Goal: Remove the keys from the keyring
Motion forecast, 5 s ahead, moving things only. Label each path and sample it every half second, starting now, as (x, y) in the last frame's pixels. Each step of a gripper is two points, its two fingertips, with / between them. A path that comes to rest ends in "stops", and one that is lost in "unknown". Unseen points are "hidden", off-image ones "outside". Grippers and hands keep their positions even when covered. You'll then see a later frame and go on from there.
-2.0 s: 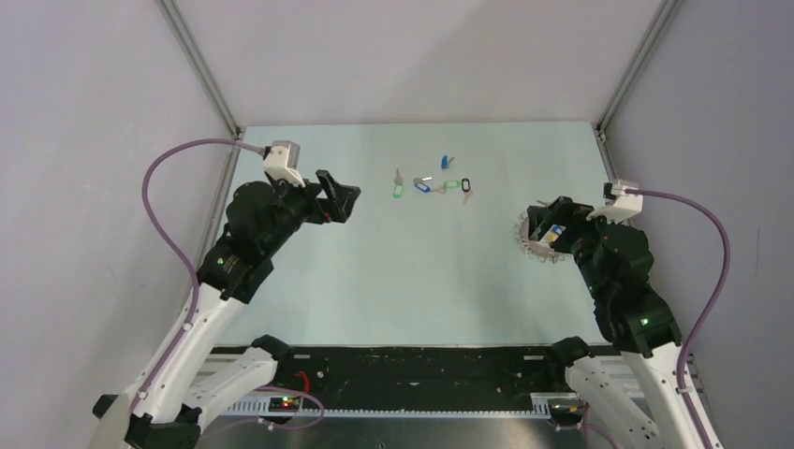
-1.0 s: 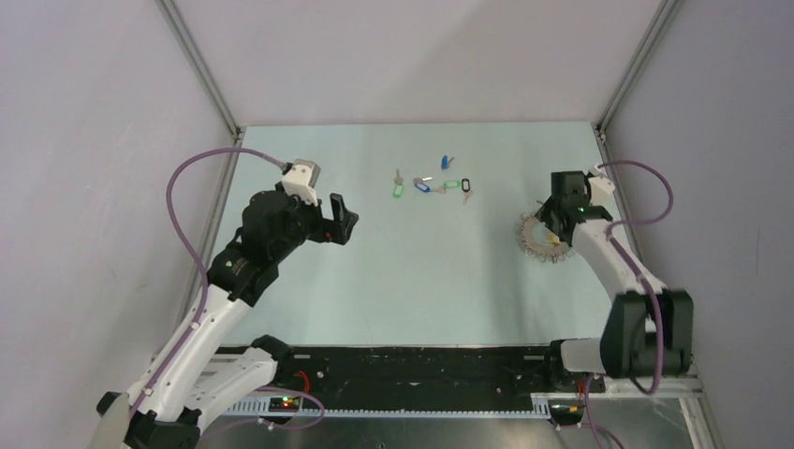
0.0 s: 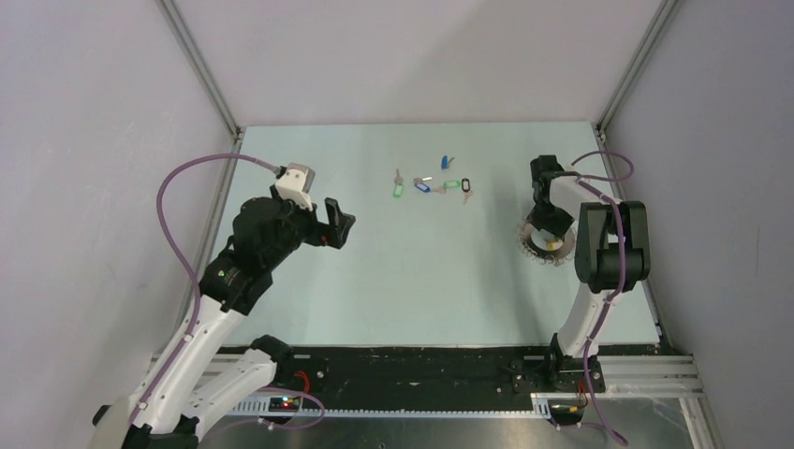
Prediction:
large flat metal keyring disc: (547, 238) (547, 239) (545, 239) (539, 236) (510, 220) (467, 204) (450, 207) (449, 213) (448, 209) (447, 203) (415, 216)
key with green tag: hidden hidden hidden (545, 213) (512, 216) (445, 218) (427, 248) (432, 261) (422, 254) (421, 239) (382, 237)
key with blue tag: hidden (560, 233) (558, 233) (556, 232) (528, 231) (474, 228) (448, 242) (449, 247) (441, 246) (439, 235) (395, 249)
key with yellow tag: (553, 243) (552, 244) (553, 244) (553, 244) (532, 239) (480, 231) (458, 238) (453, 238) (450, 241) (453, 229) (408, 248)
robot's left gripper: (318, 207)/(353, 217) (317, 208)/(352, 218) (317, 208)/(352, 218) (317, 208)/(352, 218) (326, 210)/(359, 223) (352, 207)/(380, 219) (394, 192)/(414, 225) (413, 188)/(429, 229) (403, 190)/(422, 229) (431, 206)/(431, 207) (404, 207)/(404, 207)
robot's right gripper: (543, 229)/(559, 238) (545, 232)/(550, 235) (509, 223)/(537, 232) (520, 232)/(520, 232) (504, 200)/(504, 200) (463, 181)/(463, 181) (451, 171)/(451, 171) (448, 173)/(448, 173) (450, 172)/(450, 172) (450, 170)/(450, 170) (452, 204)/(471, 188)

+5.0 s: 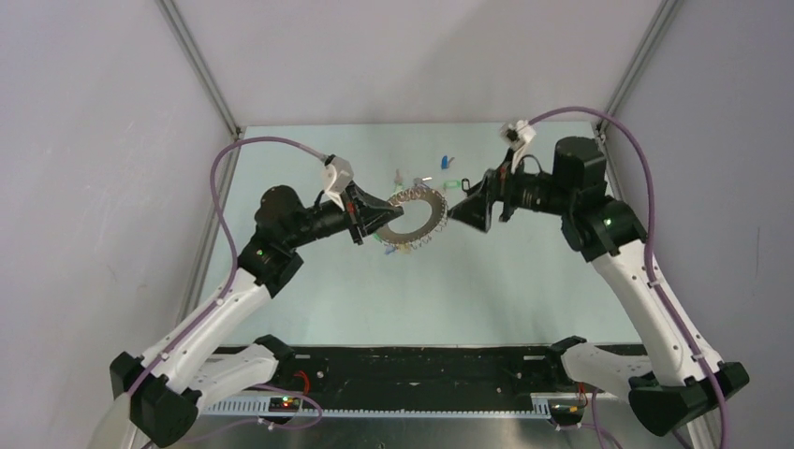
large flat metal keyring disc: (412, 217) (409, 223) (412, 206) (424, 214) (429, 223) (427, 227) (426, 227) (424, 227) (424, 227) (420, 224) (378, 238)
key with green tag: (378, 237) (371, 244) (378, 227) (392, 239) (392, 248) (390, 251) (391, 250) (391, 250) (389, 246) (384, 230) (380, 221)
key with blue tag: (391, 251) (383, 249) (394, 238) (408, 255) (408, 264) (406, 267) (407, 266) (408, 268) (408, 272) (403, 266) (356, 257)
key with yellow tag: (404, 249) (394, 251) (407, 238) (421, 257) (422, 267) (421, 271) (421, 268) (422, 267) (421, 269) (413, 267) (353, 275)
robot's left gripper: (403, 209)/(403, 209) (401, 214)/(401, 214) (376, 185)/(393, 219) (373, 206)/(389, 237) (387, 214)/(397, 245) (390, 221)/(396, 258) (388, 224)/(395, 261) (394, 224)/(399, 260) (396, 237)/(397, 253) (389, 234)/(389, 234) (381, 226)/(381, 226)
robot's right gripper: (448, 211)/(467, 192) (428, 219)/(440, 192) (431, 203)/(431, 203) (452, 202)/(452, 202) (450, 220)/(450, 220) (447, 220)/(447, 220) (447, 219)/(447, 218) (445, 220)/(445, 219) (444, 221)/(444, 220) (446, 215)/(446, 215) (454, 200)/(479, 183)

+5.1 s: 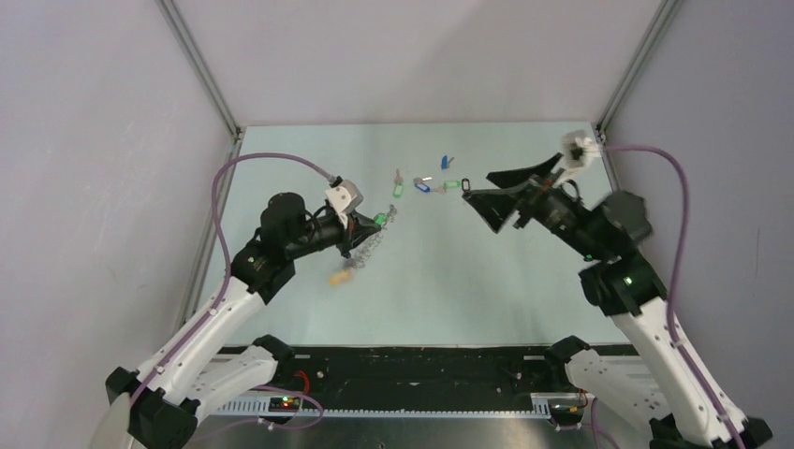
large flat metal keyring disc: (370, 241) (397, 245) (388, 255) (394, 256) (409, 257) (401, 259) (409, 263) (414, 262) (408, 259) (413, 261) (422, 255)
key with green tag: (380, 220) (383, 223) (385, 226) (391, 230) (394, 234) (397, 240) stops
key with blue tag: (346, 256) (423, 233) (386, 258) (410, 278) (385, 270) (376, 278) (398, 300) (422, 302) (413, 299) (394, 300) (404, 295)
key with yellow tag: (340, 277) (420, 248) (385, 262) (405, 281) (388, 274) (375, 280) (405, 301) (426, 299) (413, 294) (400, 298) (412, 297)
robot's left gripper: (381, 226)/(381, 226) (383, 229)/(383, 229) (387, 232)/(387, 232) (391, 236)/(391, 236) (396, 241)/(396, 241) (398, 246)/(398, 246) stops
robot's right gripper: (465, 191)/(487, 174) (497, 174)/(513, 159) (454, 204)/(476, 192) (433, 234)/(456, 219) (424, 263)/(440, 234) (424, 249)/(432, 230) (412, 252)/(416, 239) (405, 248)/(405, 248) (415, 246)/(415, 246) (420, 244)/(420, 244) (419, 240)/(419, 240)

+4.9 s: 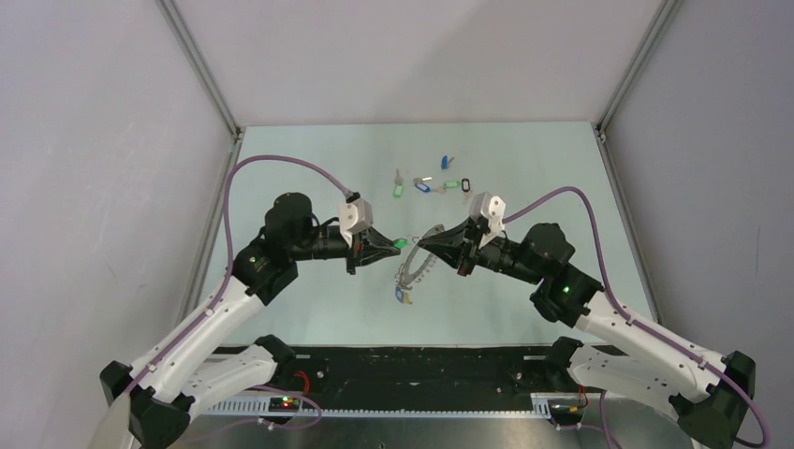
large flat metal keyring disc: (421, 257) (424, 252) (410, 253) (410, 243) (409, 250) (407, 257) (411, 262) (408, 260) (414, 260) (423, 260) (414, 267)
key with blue tag: (399, 294) (418, 296) (392, 295) (405, 285) (386, 283) (375, 283) (384, 286) (378, 285) (390, 286) (399, 289) (385, 296)
key with yellow tag: (407, 298) (425, 296) (389, 296) (405, 280) (393, 285) (385, 288) (393, 289) (385, 288) (398, 288) (406, 291) (393, 305)
robot's right gripper: (419, 240)/(419, 240) (415, 239)/(415, 239) (408, 233)/(408, 233) (415, 230)/(415, 230) (417, 229)/(417, 229) (412, 247)/(420, 235) (407, 260)/(411, 249) (399, 254)/(403, 244) (408, 246)/(408, 246) (413, 245)/(413, 245) (409, 239)/(409, 239)

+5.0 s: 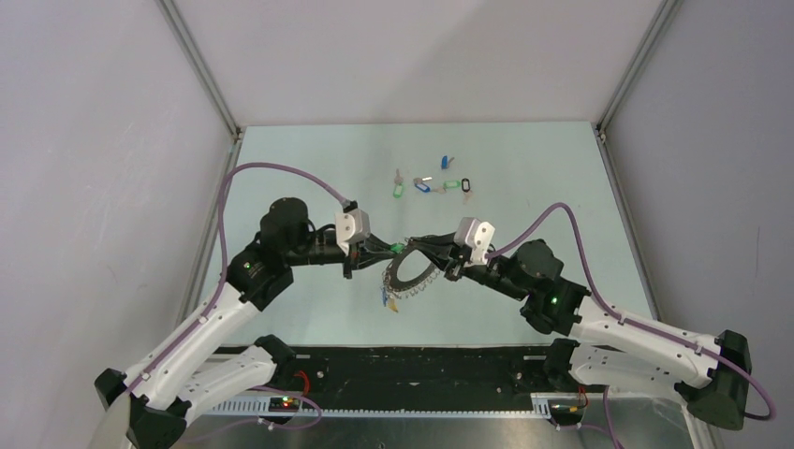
large flat metal keyring disc: (414, 267) (414, 253) (411, 248) (409, 263) (404, 257) (398, 267) (398, 267) (402, 265) (392, 271) (389, 265) (415, 265)
key with blue tag: (385, 296) (397, 294) (418, 288) (427, 300) (399, 293) (377, 299) (380, 303) (395, 303) (374, 303) (351, 284) hidden
key with yellow tag: (393, 305) (402, 292) (417, 283) (424, 304) (401, 291) (382, 304) (386, 309) (401, 301) (388, 306) hidden hidden
robot's right gripper: (409, 238)/(409, 238) (413, 233)/(413, 233) (415, 236)/(415, 236) (413, 241)/(413, 241) (404, 247)/(404, 247) (404, 251)/(404, 251) (396, 259)/(398, 254) (425, 249)/(433, 234) (437, 215)/(447, 203) (432, 219)/(437, 212) (420, 228)/(423, 220)

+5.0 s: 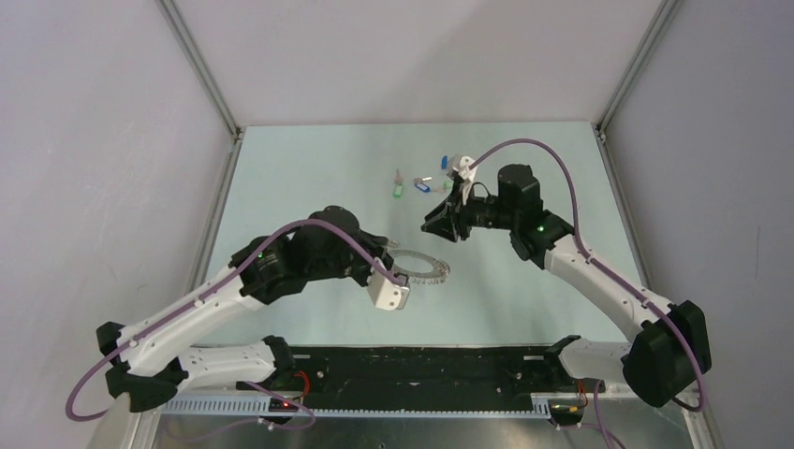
large flat metal keyring disc: (416, 265) (403, 265) (406, 271) (409, 268) (404, 270) (408, 269) (406, 269) (402, 279) (403, 284) stops
key with green tag: hidden hidden (396, 243) (395, 242) (395, 243) (397, 246) (395, 248) (390, 250) (392, 254) stops
robot's right gripper: (421, 227)/(424, 219) (405, 244)/(407, 231) (405, 249)/(406, 235) (400, 251)/(400, 242) (405, 244)/(405, 244) (408, 245)/(408, 245) (407, 241)/(410, 230) (415, 249)/(416, 237) (403, 257)/(404, 241) (398, 263)/(397, 253) (400, 260)/(400, 260)

